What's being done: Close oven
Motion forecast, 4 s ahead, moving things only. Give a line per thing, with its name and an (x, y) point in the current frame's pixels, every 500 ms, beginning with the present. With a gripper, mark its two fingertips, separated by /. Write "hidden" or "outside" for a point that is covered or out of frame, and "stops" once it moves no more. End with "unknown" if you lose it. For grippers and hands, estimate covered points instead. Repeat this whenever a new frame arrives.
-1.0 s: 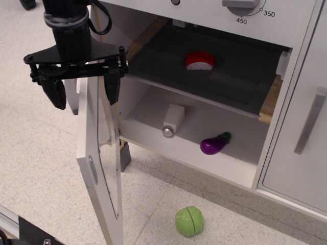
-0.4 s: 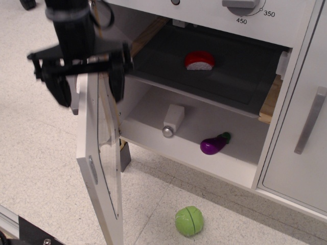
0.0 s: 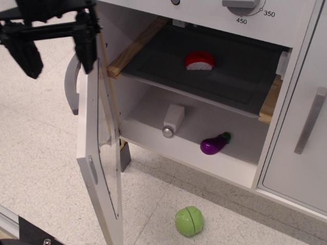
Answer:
white oven door with window: (100, 130) (100, 130) (104, 130) (126, 123) (158, 120) (173, 109) (181, 101) (184, 96) (185, 94)
black robot gripper: (35, 78)/(88, 73) (10, 117)/(55, 128) (28, 147)/(70, 158) (68, 155)/(111, 162) (120, 151)/(166, 154) (168, 133)/(211, 134) (193, 121)/(234, 121) (205, 115)/(244, 116) (209, 116)/(248, 116)

